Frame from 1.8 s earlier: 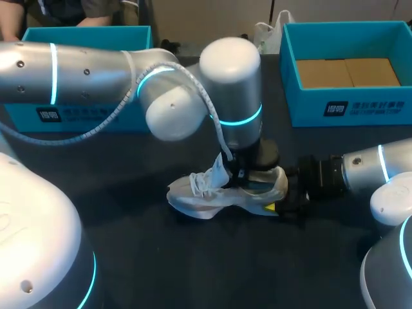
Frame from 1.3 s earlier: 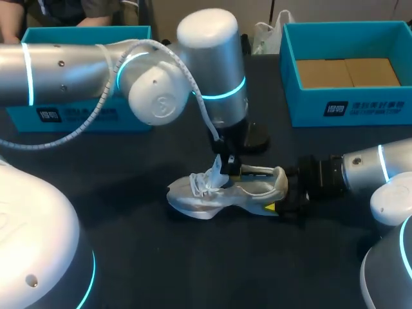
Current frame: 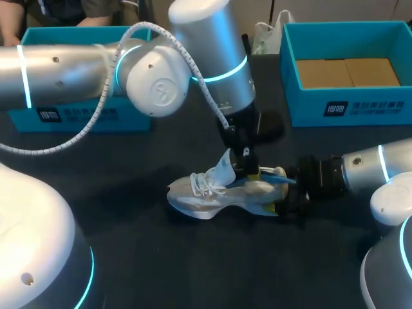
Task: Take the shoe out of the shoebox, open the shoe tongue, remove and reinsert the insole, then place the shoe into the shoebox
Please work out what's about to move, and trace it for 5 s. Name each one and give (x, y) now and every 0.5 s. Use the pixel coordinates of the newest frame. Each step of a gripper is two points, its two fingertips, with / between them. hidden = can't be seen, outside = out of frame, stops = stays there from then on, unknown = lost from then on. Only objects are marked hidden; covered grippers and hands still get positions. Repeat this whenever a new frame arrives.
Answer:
blue and black insole: (242, 186) (243, 188) (244, 189) (245, 191) (245, 190) (247, 187) (254, 179) (273, 164) (290, 144) (298, 116) (297, 96)
robot's left gripper: (256, 178)/(256, 179) (259, 176)/(257, 185) (260, 182)/(256, 195) (265, 181)/(260, 195) (267, 181)/(263, 192) (267, 186)/(267, 188) (271, 173)/(271, 175) (290, 155)/(290, 157) (309, 136)/(309, 138) (319, 100)/(319, 101) (312, 67)/(312, 67)

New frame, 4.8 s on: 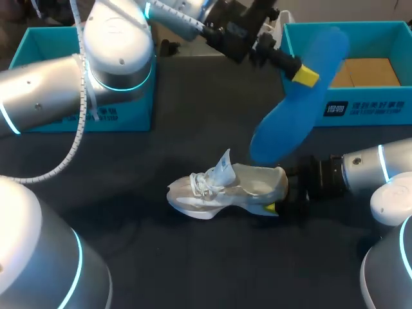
blue and black insole: (298, 100) (294, 91) (293, 88) (287, 98) (276, 116) (262, 133) (263, 131) stops
robot's left gripper: (316, 82)/(316, 82) (305, 65)/(305, 66) (305, 66)/(305, 67) (307, 64)/(307, 64) (288, 81)/(288, 80) (271, 93)/(271, 92) (273, 94)/(273, 93) stops
robot's right gripper: (264, 208)/(265, 183) (264, 208)/(265, 183) (264, 208)/(265, 183) (264, 208)/(265, 183) (264, 208)/(265, 183) (264, 208)/(265, 183) (264, 208)/(265, 183) (264, 208)/(265, 183) (267, 209)/(269, 181) (276, 205)/(277, 178) (280, 199)/(282, 170)

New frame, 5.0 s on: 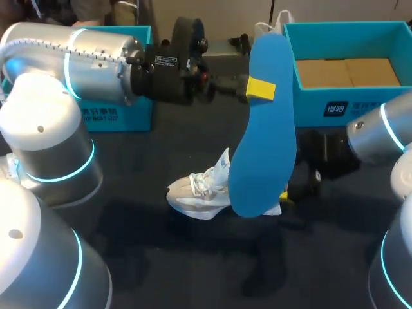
robot's right gripper: (280, 199)/(282, 170) (280, 192)/(285, 163) (279, 189)/(285, 160) (280, 188)/(285, 158) (274, 185)/(278, 155) (268, 186)/(271, 156) (267, 184)/(270, 155) (258, 177)/(259, 149) (247, 185)/(247, 159) (246, 180)/(246, 173) (248, 177)/(249, 176)

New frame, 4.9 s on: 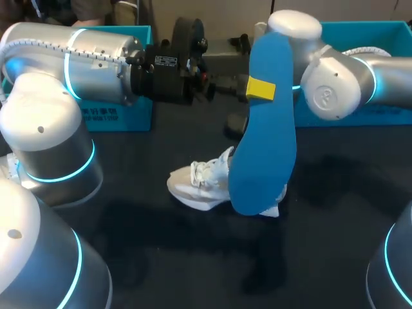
white and beige sneaker: (227, 186) (230, 177) (235, 174) (240, 170) (243, 169) (241, 177) (238, 181) stops
robot's right gripper: (249, 178)/(249, 177) (253, 179)/(254, 178) (261, 177)/(262, 177) (260, 177)/(262, 176) (264, 178)/(265, 178) (259, 191)/(260, 191) (257, 194)/(258, 194) (257, 189)/(258, 189) (248, 190)/(258, 190) (242, 179)/(269, 182) (254, 174)/(278, 178)

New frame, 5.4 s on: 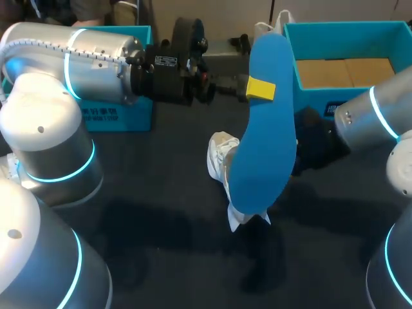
blue and black insole: (265, 129) (265, 129) (265, 129) (265, 129) (265, 129) (265, 129) (255, 121) (240, 114) (229, 105) (230, 105) (228, 122)
robot's left gripper: (275, 93)/(275, 93) (275, 93)/(275, 93) (275, 93)/(275, 93) (275, 93)/(275, 93) (275, 93)/(275, 93) (275, 93)/(275, 93) (263, 101)/(263, 101) (246, 106)/(246, 108) (233, 102)/(233, 104) (233, 105)/(233, 107) (230, 125)/(229, 127)
robot's right gripper: (253, 168)/(276, 175) (259, 142)/(277, 155) (267, 126)/(274, 144) (269, 118)/(269, 140) (283, 103)/(280, 129) (292, 107)/(289, 135) stops

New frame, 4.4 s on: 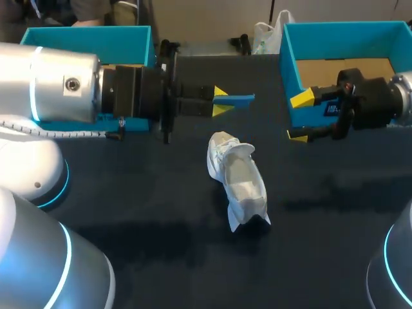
blue and black insole: (230, 101) (228, 119) (226, 136) (229, 149) (232, 144) (245, 138) (253, 130) (259, 128) (260, 128) (263, 129) (265, 133)
robot's left gripper: (234, 103)/(233, 105) (230, 120)/(230, 122) (229, 142)/(228, 143) (235, 159)/(235, 160) (237, 154)/(237, 155) (252, 151)/(251, 152) (260, 143)/(259, 144) (267, 148)/(266, 149) (267, 151)/(266, 152) (262, 139)/(254, 156) (240, 127)/(225, 149)
robot's right gripper: (291, 107)/(289, 134) (291, 107)/(289, 134) (291, 107)/(289, 134) (290, 107)/(287, 134) (270, 102)/(269, 130) (258, 106)/(257, 123) (254, 109)/(253, 120) (252, 111)/(252, 113) (252, 113)/(252, 114) (255, 112)/(255, 114) (258, 117)/(258, 118)

